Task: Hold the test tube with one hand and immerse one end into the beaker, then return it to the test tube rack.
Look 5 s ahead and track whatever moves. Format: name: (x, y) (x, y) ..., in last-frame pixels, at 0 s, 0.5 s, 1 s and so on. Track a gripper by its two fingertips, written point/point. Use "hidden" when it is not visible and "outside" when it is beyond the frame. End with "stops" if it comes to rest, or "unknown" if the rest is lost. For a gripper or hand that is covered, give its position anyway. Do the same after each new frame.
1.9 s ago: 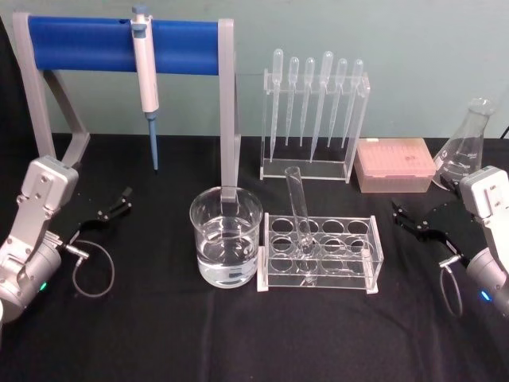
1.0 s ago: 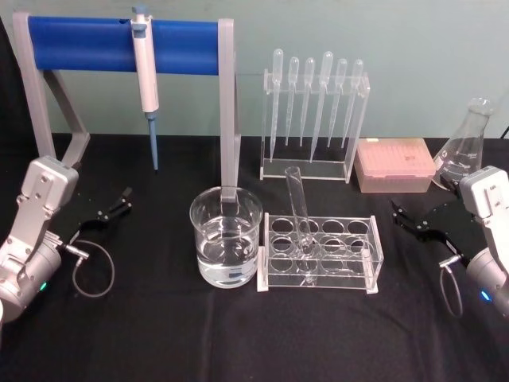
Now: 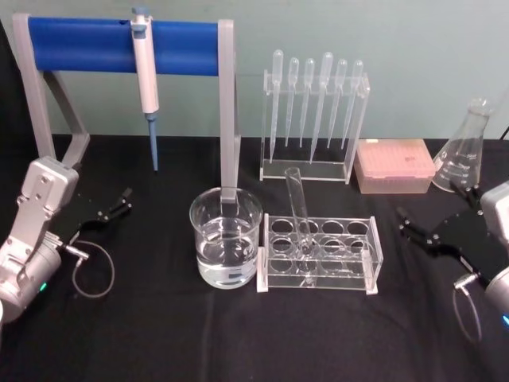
clear glass test tube: (301, 225) (301, 225) (301, 225) (301, 225) (301, 225) (301, 225) (308, 216) (314, 183) (316, 174) stops
robot's right gripper: (402, 213)/(451, 185) (328, 231)/(371, 195) (282, 220)/(317, 185) (279, 220)/(310, 187) (276, 226)/(307, 192) (280, 210)/(300, 188) (291, 198)/(299, 189) (301, 159)/(311, 150) (301, 152)/(311, 143) stops

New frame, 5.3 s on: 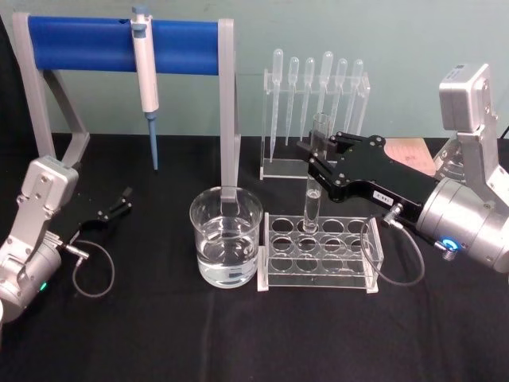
clear glass test tube: (316, 174) (316, 174) (316, 174) (316, 174) (316, 174) (316, 174) (316, 174) (316, 174) (301, 160) (268, 138) (253, 164)
robot's right gripper: (301, 152)/(311, 143) (301, 152)/(311, 143) (301, 152)/(311, 143) (301, 152)/(311, 143) (301, 152)/(311, 143) (301, 152)/(311, 143) (301, 152)/(311, 143) (301, 152)/(311, 143) (300, 146)/(309, 137) (239, 110)/(249, 99) (208, 153)/(217, 143)

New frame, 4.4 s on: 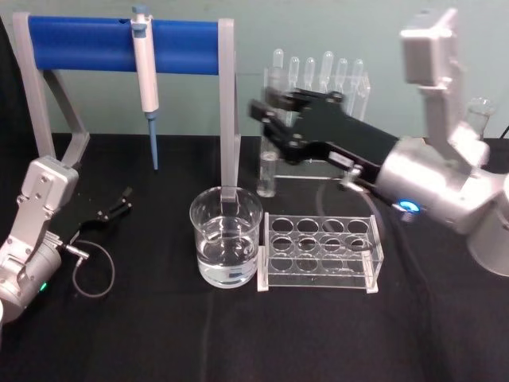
clear glass test tube: (271, 133) (256, 159) (242, 185) (230, 206) stops
robot's right gripper: (253, 111)/(263, 100) (207, 138)/(216, 128) (214, 187)/(223, 177) stops

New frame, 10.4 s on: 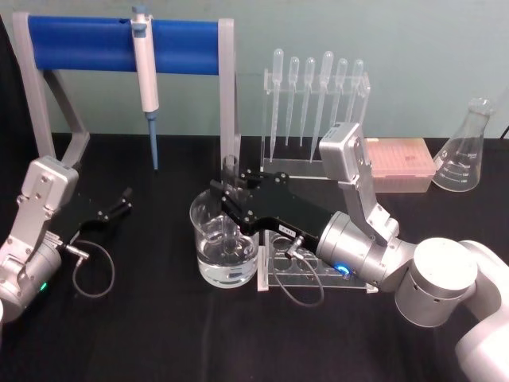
clear glass test tube: (230, 206) (230, 206) (230, 206) (230, 206) (243, 144) (312, 157) (318, 192) (313, 204) (305, 216) (301, 226) (299, 228)
robot's right gripper: (215, 189)/(224, 180) (215, 189)/(224, 180) (215, 189)/(224, 180) (215, 189)/(224, 180) (228, 121)/(238, 110) (298, 138)/(309, 128) (304, 171)/(315, 161) (298, 184)/(308, 175) (290, 196)/(300, 187) (283, 211)/(296, 198) (317, 243)/(351, 212)

